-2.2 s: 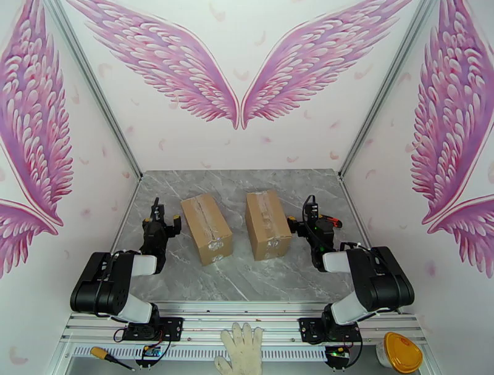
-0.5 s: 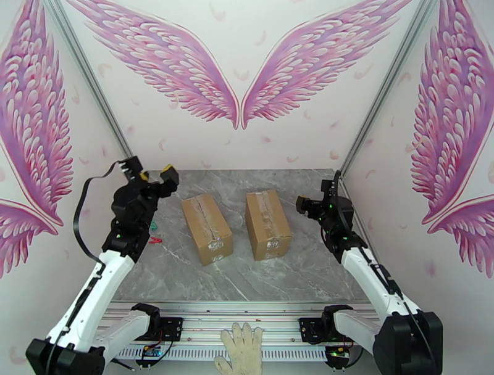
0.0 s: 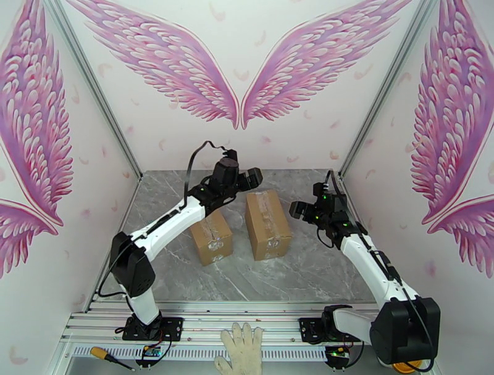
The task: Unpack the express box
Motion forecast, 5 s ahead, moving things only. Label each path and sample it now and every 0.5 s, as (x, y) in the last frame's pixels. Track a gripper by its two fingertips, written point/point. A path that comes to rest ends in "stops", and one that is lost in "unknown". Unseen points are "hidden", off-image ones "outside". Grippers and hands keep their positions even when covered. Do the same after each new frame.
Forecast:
taped cardboard box: (207, 229) (198, 231) (190, 233) stops
red and black utility knife: hidden hidden hidden hidden hidden (324, 219) (324, 219) (324, 219) (323, 217) (321, 219) (316, 211)
left gripper: (235, 177)/(259, 175) (223, 187)/(245, 184) (210, 196)/(231, 193) (215, 195)/(235, 192) (234, 185)/(255, 184) (236, 182)/(257, 184) (234, 173)/(254, 177) (232, 174)/(251, 178) (232, 175)/(251, 179) (233, 175)/(252, 179) (250, 178)/(266, 187)
right gripper: (293, 208)/(316, 211) (290, 210)/(312, 213) (287, 212)/(307, 215) (284, 214)/(303, 217) (294, 212)/(311, 219) (317, 208)/(328, 222) (326, 207)/(333, 227) (324, 208)/(330, 226) (324, 212)/(327, 222) (322, 215)/(324, 222) (317, 207)/(319, 213)

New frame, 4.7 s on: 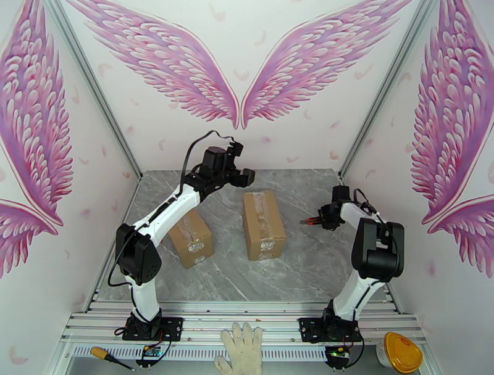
red and black utility knife: (320, 221) (317, 203) (320, 194) (318, 193) (314, 191) (315, 192) (303, 188) (304, 184) (307, 180) stops
left gripper: (234, 174)/(253, 178) (264, 182)/(278, 193) (291, 189)/(301, 201) (300, 192)/(309, 204) (306, 199)/(309, 202) (304, 199)/(307, 202) (293, 196)/(296, 198) (293, 193)/(296, 196) (295, 191)/(298, 194) (296, 191)/(299, 194) (289, 184)/(297, 196)
right gripper: (321, 217)/(323, 223) (317, 200)/(319, 206) (319, 191)/(322, 197) (315, 191)/(318, 196) (311, 189)/(315, 196) (304, 184)/(319, 196) (295, 187)/(316, 189) (293, 185)/(309, 182) (295, 182)/(306, 179) (294, 179)/(302, 178) (293, 178)/(299, 177)

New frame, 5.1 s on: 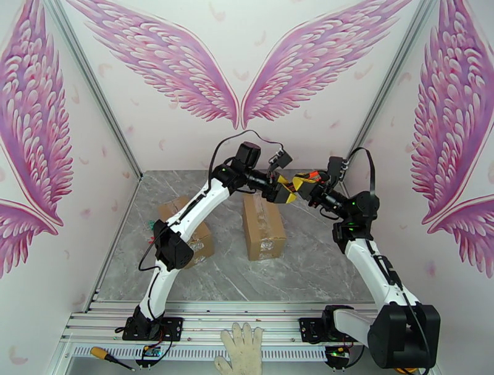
red and black utility knife: (306, 181) (286, 182) (272, 183) (264, 183) (261, 185) (259, 188) (258, 191) (260, 196) (260, 197) (259, 198) (262, 202)
left gripper: (288, 183)/(296, 197) (259, 181)/(268, 188) (246, 186)/(255, 190) (245, 190)/(253, 195) (244, 192)/(253, 196) (242, 192)/(251, 196) (241, 191)/(250, 195) (242, 191)/(251, 195) (243, 191)/(252, 196) (246, 192)/(255, 197) (247, 193)/(256, 198)
right gripper: (293, 178)/(299, 177) (278, 180)/(284, 179) (267, 180)/(273, 180) (261, 180)/(267, 180) (257, 180)/(263, 180) (255, 182)/(261, 182) (254, 185)/(260, 185) (256, 191)/(262, 191) (256, 192)/(262, 192) (256, 194)/(262, 194) (258, 198)/(264, 198)

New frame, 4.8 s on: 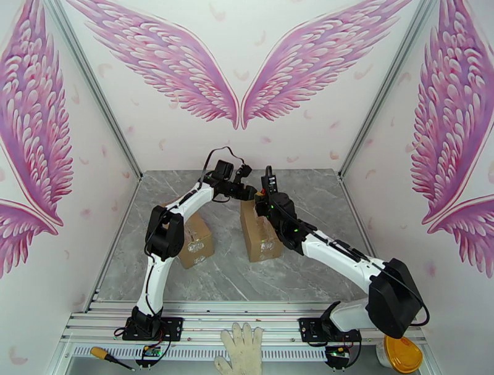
taped cardboard box: (262, 227) (262, 228) (262, 229) (262, 229) (262, 231) (263, 231) (258, 233) (257, 233) (257, 233) (259, 235) (260, 237)
red and black utility knife: (261, 200) (263, 206) (265, 212) (267, 217) (269, 220) (272, 223) (264, 225) (263, 225) (263, 225) (268, 226) (272, 228)
left gripper: (247, 193)/(256, 198) (248, 193)/(257, 198) (248, 194)/(257, 198) (248, 194)/(257, 198) (248, 194)/(257, 198) (248, 194)/(257, 198) (228, 189)/(238, 191) (241, 191)/(250, 195) (250, 205)/(257, 211) (253, 208)/(259, 214) (254, 210)/(261, 216)
right gripper: (257, 195)/(263, 195) (259, 202)/(265, 202) (261, 209)/(267, 209) (263, 214)/(269, 214) (265, 217)/(271, 217) (267, 220)/(273, 220) (259, 223)/(266, 222) (259, 223)/(265, 222) (259, 223)/(265, 222) (263, 224)/(269, 223) (267, 225)/(274, 225)

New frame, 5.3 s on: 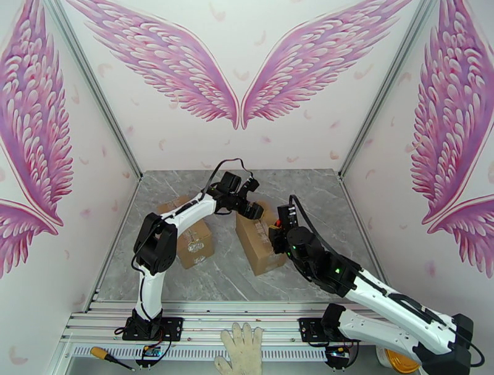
taped cardboard box: (261, 237) (262, 237) (261, 236) (257, 230) (249, 222) (246, 225) (250, 230) (250, 230) stops
red and black utility knife: (276, 230) (278, 231) (280, 234) (289, 239) (296, 241) (295, 233) (297, 227) (300, 222) (299, 222) (300, 224) (304, 228)
left gripper: (255, 210)/(262, 216) (255, 210)/(262, 215) (254, 209)/(261, 215) (248, 204)/(255, 210) (235, 199)/(243, 203) (229, 201)/(238, 206) (230, 203)/(240, 216) (250, 210)/(251, 242) (262, 218)/(257, 249) stops
right gripper: (270, 227)/(276, 227) (273, 228)/(279, 229) (276, 231)/(282, 232) (284, 235)/(290, 236) (292, 236)/(298, 238) (291, 230)/(296, 232) (294, 222)/(298, 228) (298, 217)/(300, 223) (298, 217)/(300, 224) (300, 219)/(301, 226) (303, 223)/(304, 230)

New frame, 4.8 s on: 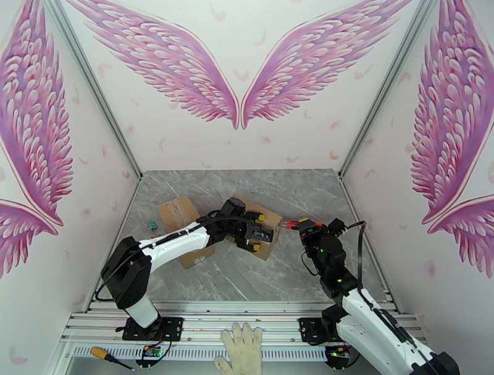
red and black utility knife: (302, 225) (307, 232) (311, 235) (307, 229) (299, 221) (304, 219) (301, 218) stops
right gripper: (301, 221)/(303, 228) (306, 227)/(306, 234) (310, 230)/(310, 237) (306, 223)/(306, 230) (298, 215)/(299, 222) (302, 214)/(303, 221) (299, 213)/(301, 220) stops

